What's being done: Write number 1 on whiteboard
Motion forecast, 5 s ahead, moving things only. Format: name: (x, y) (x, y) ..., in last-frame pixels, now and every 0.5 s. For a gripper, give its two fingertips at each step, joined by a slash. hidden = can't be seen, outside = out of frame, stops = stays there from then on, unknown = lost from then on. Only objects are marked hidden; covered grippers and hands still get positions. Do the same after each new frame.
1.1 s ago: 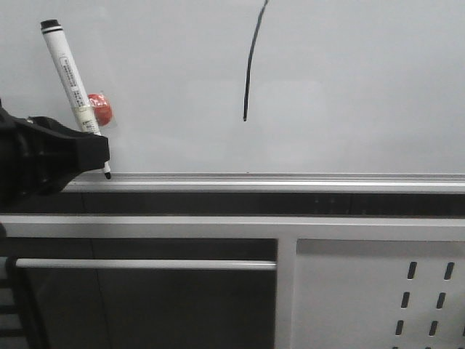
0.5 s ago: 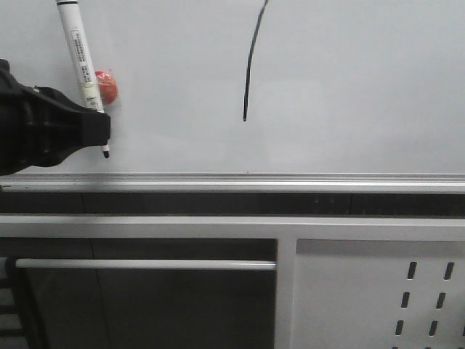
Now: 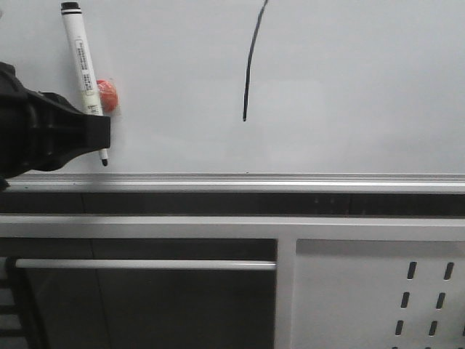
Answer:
black gripper: (102, 133)/(108, 131) (110, 127)/(118, 124) (110, 129)/(119, 127) (76, 119)/(114, 116) outside outside outside outside outside outside outside

